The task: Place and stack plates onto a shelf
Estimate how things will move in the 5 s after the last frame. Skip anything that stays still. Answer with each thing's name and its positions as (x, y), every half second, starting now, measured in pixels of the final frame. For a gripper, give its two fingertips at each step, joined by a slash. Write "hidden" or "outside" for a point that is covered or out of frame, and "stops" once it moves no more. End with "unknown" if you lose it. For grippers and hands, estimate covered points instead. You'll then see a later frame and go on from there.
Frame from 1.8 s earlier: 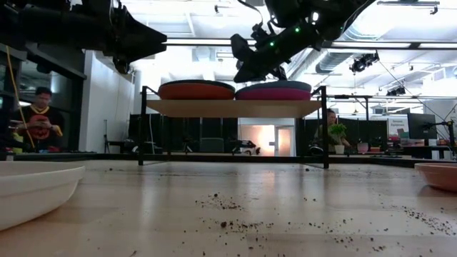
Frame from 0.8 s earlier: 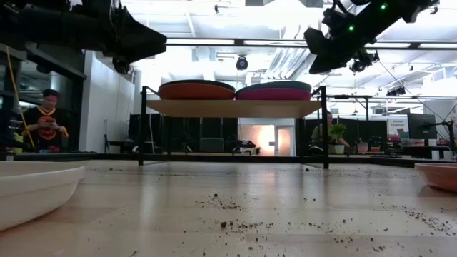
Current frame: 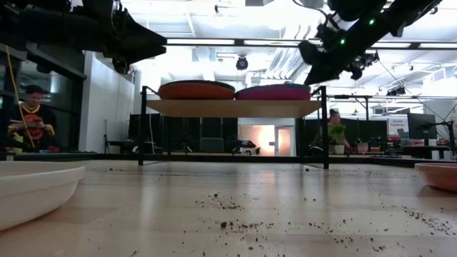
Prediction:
pink plate: (456, 177) (456, 177) (456, 177) (456, 177) (456, 177) (456, 178) (442, 167) (326, 83) (258, 42) (271, 74) (273, 84)
robot's right gripper: (304, 83)/(304, 83) (312, 65)/(312, 65) (381, 79)/(381, 79) (439, 149)/(424, 153) (435, 161)/(410, 161) (456, 183)/(432, 179) (450, 174)/(450, 174) (290, 61)/(290, 61) (281, 30)/(281, 30) (298, 72)/(298, 72) (295, 80)/(295, 80)

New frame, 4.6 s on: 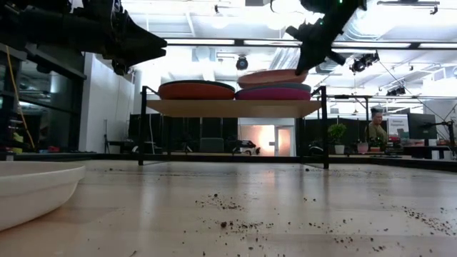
robot's left gripper: (166, 52)/(167, 45) (166, 52)/(167, 45) (166, 52)/(167, 45) (166, 52)/(167, 45) (176, 25)/(179, 19) outside outside (235, 11)/outside (146, 133)/(110, 129) (112, 164)/(64, 164) (106, 178)/(56, 180)
robot's right gripper: (297, 75)/(297, 75) (296, 82)/(296, 82) (295, 79)/(300, 82) (318, 73)/(324, 75) (329, 50)/(332, 58) (314, 41)/(314, 50) (305, 59)/(307, 67) stops

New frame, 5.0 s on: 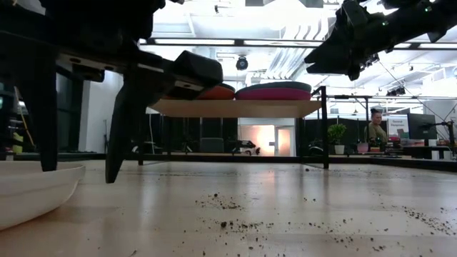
white plate: (7, 193) (7, 193) (7, 193) (12, 192) (42, 128) (156, 36) (235, 20) (216, 52) (197, 84) (197, 87) (197, 89)
robot's left gripper: (106, 178)/(56, 180) (107, 178)/(62, 179) (94, 178)/(69, 179) (83, 178)/(82, 178) (123, 140)/(123, 140) (223, 28)/(223, 28) (203, 8)/(203, 8) (165, 64)/(165, 64) (167, 79)/(167, 79) (166, 79)/(169, 79) (178, 71)/(184, 69)
robot's right gripper: (304, 61)/(307, 69) (304, 61)/(307, 69) (305, 63)/(307, 71) (305, 63)/(307, 71) (305, 63)/(307, 71) (304, 73)/(307, 79) (303, 71)/(306, 77) stops

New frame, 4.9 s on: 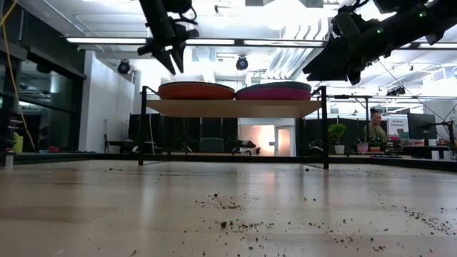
robot's left gripper: (173, 75)/(179, 74) (220, 40)/(224, 37) (200, 10)/(198, 2) (184, 17)/(181, 9) (179, 2)/outside outside outside outside (134, 12)/(130, 6) (125, 23)/(118, 15) (120, 41)/(112, 33)
robot's right gripper: (303, 71)/(306, 78) (301, 66)/(304, 73) (299, 59)/(301, 67) (299, 59)/(301, 66) (299, 59)/(301, 66) (299, 59)/(301, 66) (299, 60)/(302, 67) stops

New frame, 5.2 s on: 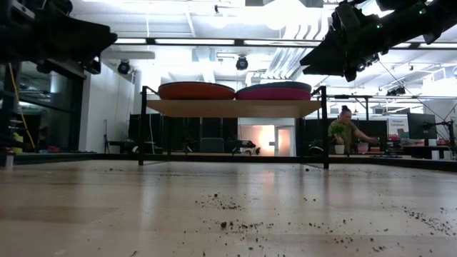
robot's left gripper: (116, 37)/(110, 31) (124, 49)/(124, 48) (125, 67)/(125, 67) (121, 85)/(121, 85) (120, 88)/(120, 88) (120, 87)/(120, 87) (119, 65)/(119, 65) (118, 59)/(117, 59) stops
robot's right gripper: (300, 63)/(303, 71) (300, 64)/(303, 71) (300, 64)/(303, 71) (301, 66)/(304, 73) (301, 66)/(304, 74) (301, 65)/(303, 72) (300, 63)/(303, 70) (303, 65)/(305, 72) (343, 53)/(340, 62) (358, 69)/(351, 77) (356, 72)/(355, 73)

